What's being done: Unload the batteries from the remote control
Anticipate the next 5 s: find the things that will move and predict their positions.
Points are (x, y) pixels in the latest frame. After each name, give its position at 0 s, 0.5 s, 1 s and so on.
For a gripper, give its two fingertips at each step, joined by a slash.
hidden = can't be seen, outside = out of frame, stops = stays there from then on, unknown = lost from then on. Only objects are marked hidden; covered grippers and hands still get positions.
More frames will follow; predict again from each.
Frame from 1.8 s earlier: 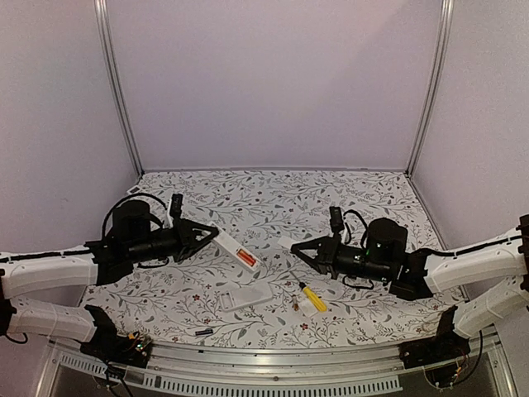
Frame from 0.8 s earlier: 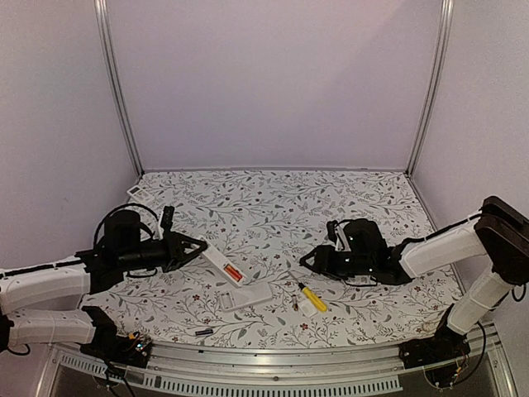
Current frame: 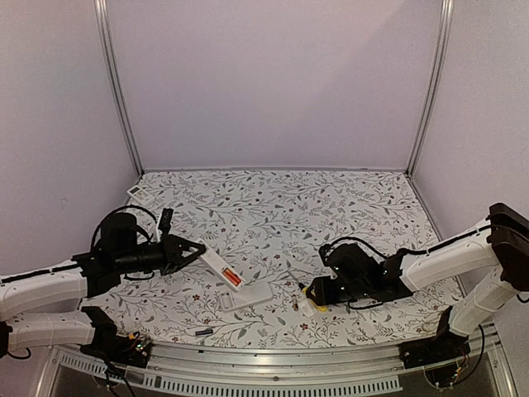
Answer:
slim white remote with red batteries: (220, 265) (225, 263) (240, 252) (248, 253) (244, 260) (240, 264) stops
yellow-handled screwdriver: (309, 294) (309, 294) (314, 288) (317, 277) (313, 268) (306, 269) (287, 273) (281, 277) (280, 278) (279, 276) (265, 250)
red battery: (231, 278) (235, 274) (249, 261) (257, 262) (255, 265) stops
robot's left gripper: (202, 251)/(204, 249) (205, 254)/(207, 251) (223, 232)/(225, 230) (234, 238)/(236, 236) (214, 250)/(231, 239) (215, 254)/(232, 245) (247, 258)/(262, 248) (256, 254)/(263, 248) (260, 254)/(263, 251) (262, 249)/(262, 249) (245, 221)/(245, 221)
robot's right gripper: (307, 292)/(322, 290) (303, 294)/(314, 291) (310, 285)/(315, 284) (316, 273)/(321, 273) (309, 258)/(313, 257) (301, 264)/(305, 263) (279, 268)/(282, 266) (271, 271)/(274, 269) (270, 273)/(273, 271) (268, 272)/(275, 268) (284, 240)/(300, 243)

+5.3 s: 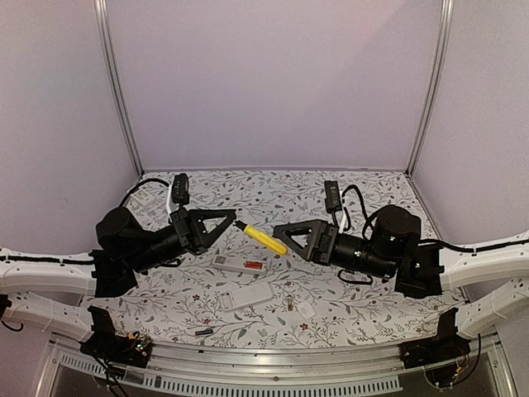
slim white remote with red batteries: (240, 265) (240, 265) (240, 265) (240, 265) (240, 265) (240, 265) (240, 265) (240, 265) (244, 271) (248, 277) (248, 277)
yellow-handled screwdriver: (257, 236) (257, 230) (270, 232) (284, 242) (299, 258) (310, 267) (314, 268) (310, 266) (299, 264) (293, 265) (292, 266)
robot's left gripper: (234, 213)/(234, 213) (224, 206)/(224, 206) (226, 216)/(224, 211) (199, 234)/(215, 227) (214, 237)/(234, 241) (226, 251)/(244, 256) (226, 264)/(243, 272) (225, 265)/(237, 275) (230, 272)/(236, 280) (236, 280)/(241, 289) (236, 280)/(241, 289)
robot's right gripper: (275, 231)/(284, 236) (256, 233)/(261, 235) (261, 232)/(263, 233) (303, 252)/(307, 253) (304, 264)/(309, 265) (314, 265)/(318, 266) (316, 268)/(320, 269) (310, 266)/(314, 267) (304, 262)/(308, 262) (293, 263)/(297, 263) (296, 266)/(300, 265)

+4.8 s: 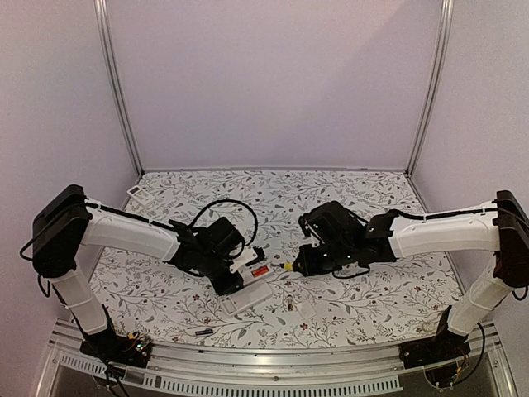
slim white remote with red batteries: (248, 277) (248, 277) (248, 277) (248, 277) (248, 277) (248, 277) (247, 276) (248, 275) (249, 275) (247, 270) (243, 262)
yellow-handled screwdriver: (293, 267) (291, 264) (289, 266) (290, 267) (290, 268) (285, 267) (284, 266) (294, 264) (310, 258) (312, 254) (308, 252)
robot's left gripper: (236, 280)/(241, 289) (236, 280)/(241, 289) (235, 280)/(241, 289) (235, 280)/(241, 289) (235, 280)/(241, 289) (235, 280)/(240, 289) (235, 279)/(240, 289) (235, 279)/(240, 288) (236, 278)/(240, 287) (238, 259)/(247, 279) (219, 245)/(231, 264)
robot's right gripper: (296, 265)/(300, 265) (295, 263)/(299, 262) (293, 265)/(297, 264) (294, 266)/(298, 265) (293, 267)/(297, 267) (291, 272)/(295, 272) (279, 275)/(282, 275) (296, 266)/(300, 266) (313, 256)/(317, 257) (316, 253)/(319, 253) (312, 250)/(316, 250)

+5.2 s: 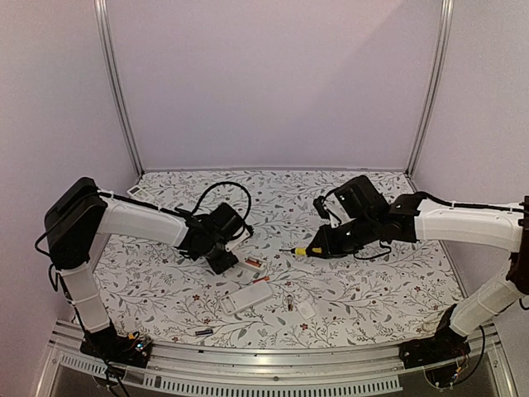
yellow-handled screwdriver: (307, 251) (290, 251) (283, 255) (279, 258) (277, 261) (275, 262) (271, 268) (268, 272) (271, 266) (273, 262) (269, 264)
robot's left gripper: (215, 243)/(227, 262) (205, 222)/(223, 236) (208, 235)/(226, 243) (212, 244)/(228, 250) (217, 248)/(231, 252) (222, 248)/(234, 252) (224, 248)/(235, 251) stops
robot's right gripper: (308, 252)/(312, 252) (291, 252)/(295, 251) (284, 255)/(288, 254) (284, 261)/(287, 260) (279, 262)/(282, 262) (277, 263)/(280, 264) (273, 272)/(276, 273) (271, 274)/(274, 274) (274, 268)/(277, 269) (276, 262)/(279, 263) (272, 265)/(275, 266)

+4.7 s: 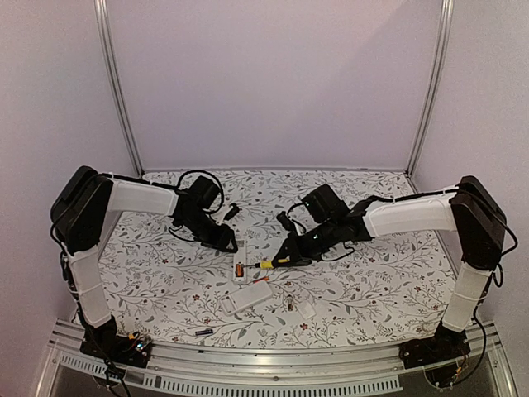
yellow-handled screwdriver: (270, 264) (268, 264) (264, 265) (259, 266) (258, 265) (266, 251) (295, 239) (313, 236) (315, 242) (313, 245) (310, 248)
robot's left gripper: (225, 248)/(236, 251) (226, 248)/(237, 251) (225, 248)/(236, 251) (225, 250)/(236, 253) (225, 249)/(236, 253) (218, 240)/(238, 242) (227, 243)/(253, 245) (227, 237)/(258, 239) (226, 235)/(257, 235) (232, 246)/(257, 247) (239, 249)/(258, 251)
robot's right gripper: (274, 265)/(277, 265) (270, 266)/(273, 267) (264, 269)/(267, 270) (261, 268)/(264, 268) (260, 266)/(263, 267) (268, 253)/(271, 253) (304, 230)/(307, 231) (321, 245)/(324, 245) (319, 246)/(322, 246) (314, 247)/(317, 248) (311, 251)/(314, 252)

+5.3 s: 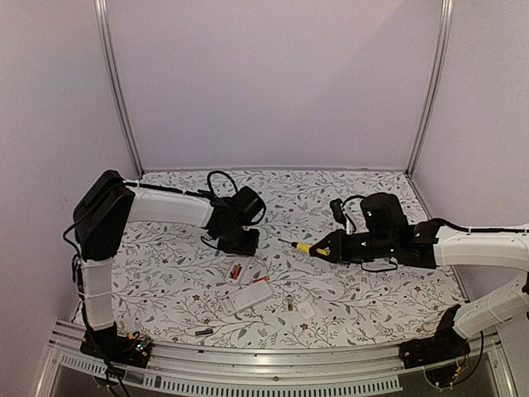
slim white remote with red batteries: (241, 262) (240, 256) (244, 248) (243, 259) stops
yellow-handled screwdriver: (308, 249) (305, 251) (290, 259) (276, 269) (267, 271) (260, 270) (261, 271) (262, 274) (264, 275) (263, 274) (256, 272)
robot's left gripper: (241, 250)/(253, 251) (241, 225)/(251, 224) (240, 226)/(250, 224) (237, 240)/(248, 238) (236, 240)/(247, 237) (237, 242)/(248, 240) stops
robot's right gripper: (311, 252)/(314, 252) (314, 253)/(317, 254) (294, 262)/(297, 261) (277, 274)/(282, 273) (269, 276)/(273, 275) (262, 276)/(267, 276) (261, 277)/(266, 277) (263, 277)/(268, 276) (263, 279)/(269, 279) (265, 277)/(270, 277) (258, 277)/(264, 277)

